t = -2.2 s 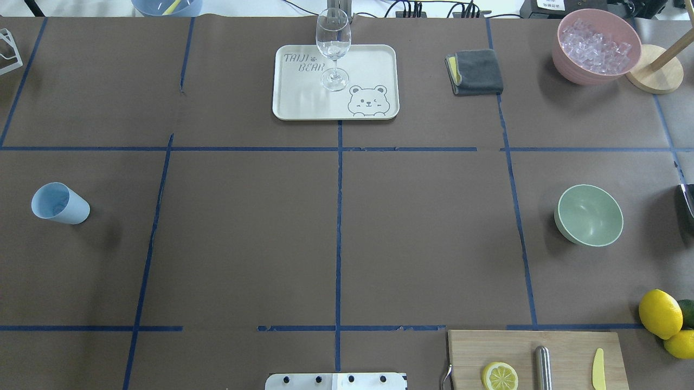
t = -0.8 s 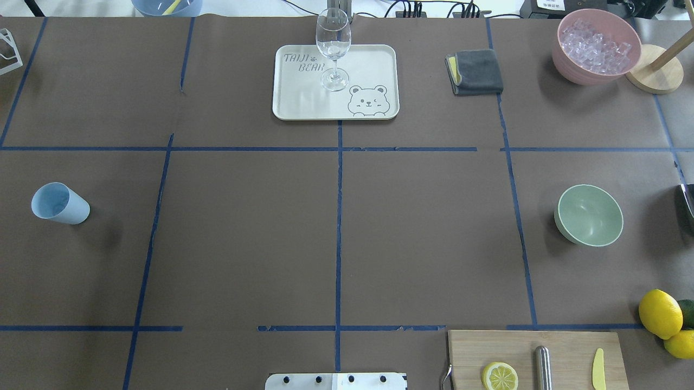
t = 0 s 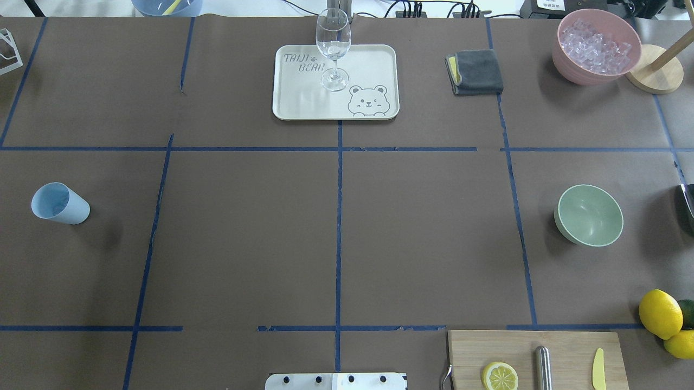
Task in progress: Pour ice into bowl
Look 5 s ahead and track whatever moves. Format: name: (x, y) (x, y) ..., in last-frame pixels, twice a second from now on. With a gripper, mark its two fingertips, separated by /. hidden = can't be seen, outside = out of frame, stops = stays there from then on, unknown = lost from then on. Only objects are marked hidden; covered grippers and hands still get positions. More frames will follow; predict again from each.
green bowl: (589, 216) (589, 216) (589, 216) (586, 216) (582, 216) (547, 202) (491, 178) (390, 187) (315, 196) (280, 201) (281, 201)
robot's right gripper: outside (666, 180)/outside (608, 201)/(641, 198) (596, 212)/(630, 209) (600, 214)/(614, 212) (586, 201)/(588, 200) (514, 177)/(516, 177) (414, 186)/(416, 187) (338, 204)/(341, 204) (309, 205)/(311, 206) (309, 202)/(316, 203)

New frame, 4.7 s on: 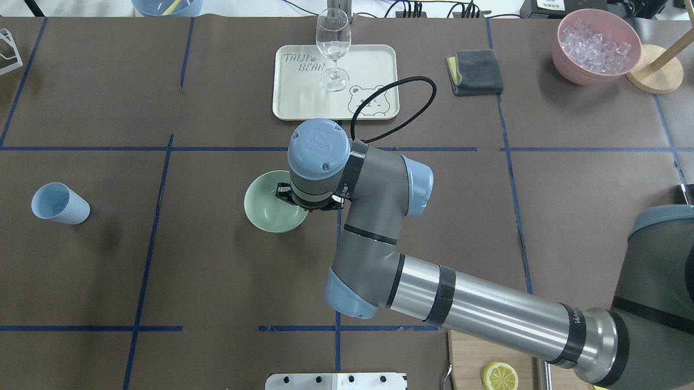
robot's left gripper: outside outside outside outside outside outside outside outside/(5, 125) outside/(38, 160) (10, 186)/(52, 192) (14, 205)/(56, 211)
robot's right gripper: (308, 207)/(310, 207) (306, 195)/(320, 197) (327, 167)/(369, 169) (434, 126)/(476, 121) (588, 105)/(623, 87) outside outside outside outside outside outside

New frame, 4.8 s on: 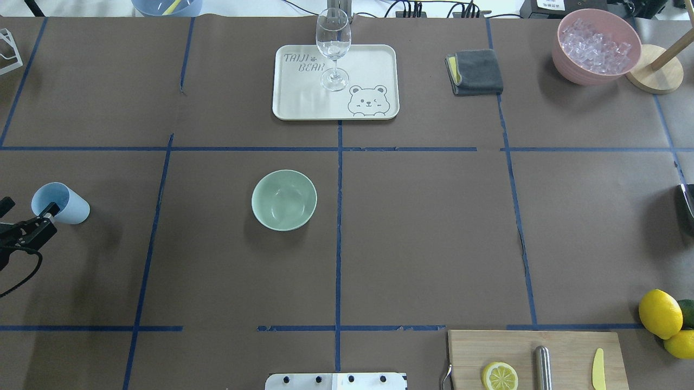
light blue cup: (60, 204) (60, 204) (60, 204) (60, 204) (58, 202) (55, 200) (52, 199) (50, 196) (52, 190) (59, 187) (78, 173)
robot's left gripper: (13, 200)/(55, 205) (20, 213)/(61, 218) (32, 214)/(73, 219) (40, 215)/(80, 220) (32, 209)/(73, 213) (37, 207)/(78, 211) (33, 201)/(74, 204) (49, 196)/(88, 198) (48, 188)/(84, 190) (59, 184)/(87, 185) (74, 171)/(103, 179)

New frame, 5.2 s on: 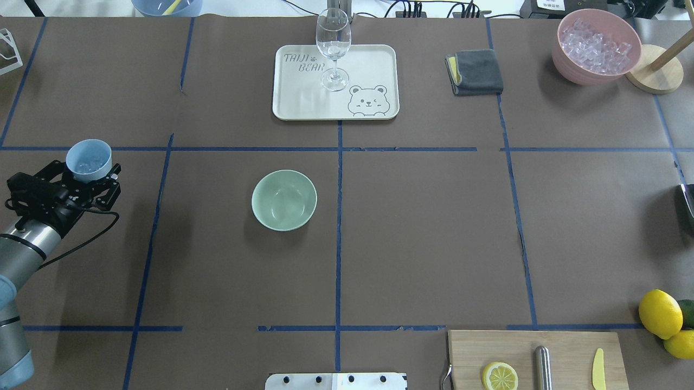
light blue cup: (90, 163) (146, 147) (193, 142) (222, 159) (245, 170) (250, 168) (247, 168) (247, 167) (244, 166) (239, 164) (230, 163)
small batch of ice cubes: (90, 168) (145, 151) (191, 145) (220, 162) (243, 171) hidden (281, 202) stops
robot's left gripper: (89, 156)/(118, 167) (140, 134)/(168, 151) (187, 120)/(211, 143) (214, 132)/(233, 157) (238, 145)/(249, 170) (246, 142)/(248, 164) (250, 143)/(245, 162) (253, 144)/(245, 162) (254, 142)/(246, 160) (247, 133)/(246, 156) (223, 139)/(239, 165)

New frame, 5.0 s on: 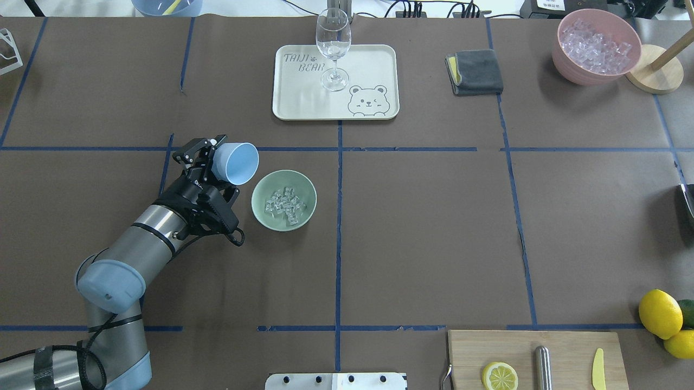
light blue cup: (234, 163) (178, 167) (121, 171) (65, 175) (59, 180) (54, 184) (53, 189) (55, 196) (55, 200) stops
robot's left gripper: (225, 138)/(240, 164) (202, 152)/(228, 172) (150, 170)/(178, 181) (72, 171)/(101, 176) (57, 176)/(85, 179) (56, 185)/(83, 186) (56, 185)/(84, 185) (59, 193)/(87, 195) (57, 198)/(89, 199) (48, 198)/(87, 200) (46, 198)/(84, 200)

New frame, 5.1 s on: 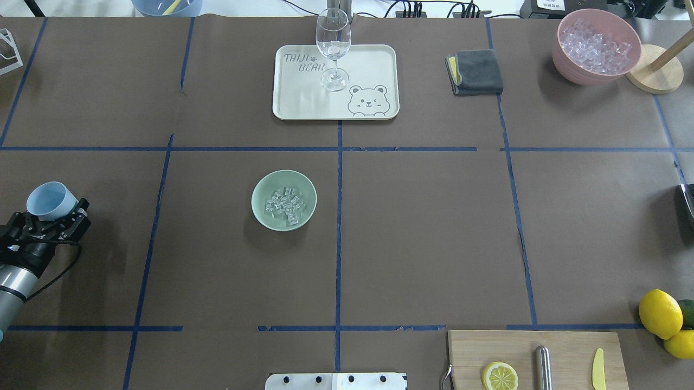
robot's left gripper: (47, 199)/(85, 201) (49, 204)/(87, 206) (17, 197)/(57, 200) (12, 188)/(52, 192) (32, 181)/(73, 192) (22, 153)/(64, 173) outside/(15, 135) outside outside outside outside
robot's right gripper: outside outside outside outside outside outside outside (693, 140)/outside (574, 136)/(613, 129) (437, 182)/(480, 179) (338, 192)/(381, 194)

